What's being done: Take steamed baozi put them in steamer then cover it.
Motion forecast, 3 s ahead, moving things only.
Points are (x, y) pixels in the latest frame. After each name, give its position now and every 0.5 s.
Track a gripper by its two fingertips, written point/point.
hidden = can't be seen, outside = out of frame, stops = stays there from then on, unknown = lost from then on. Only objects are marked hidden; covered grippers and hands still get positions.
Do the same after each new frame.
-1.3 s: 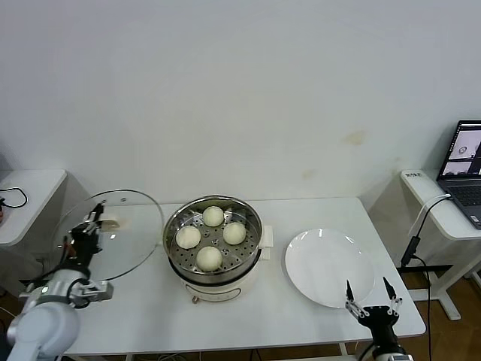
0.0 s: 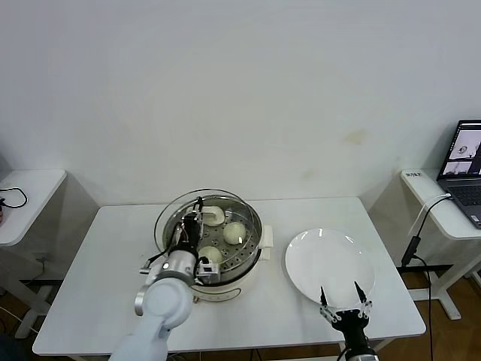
robot's left gripper: (200, 199)/(201, 201) (210, 203)/(210, 205) (210, 206)/(211, 208) (211, 203)/(213, 213) (201, 204)/(208, 226) (158, 230)/(182, 250) (113, 283)/(150, 288)
robot's right gripper: (358, 284)/(326, 288) (358, 285)/(326, 288) (356, 285)/(325, 289) (356, 286)/(324, 290) (356, 287)/(324, 291) (357, 289)/(326, 295) (357, 296)/(326, 302)

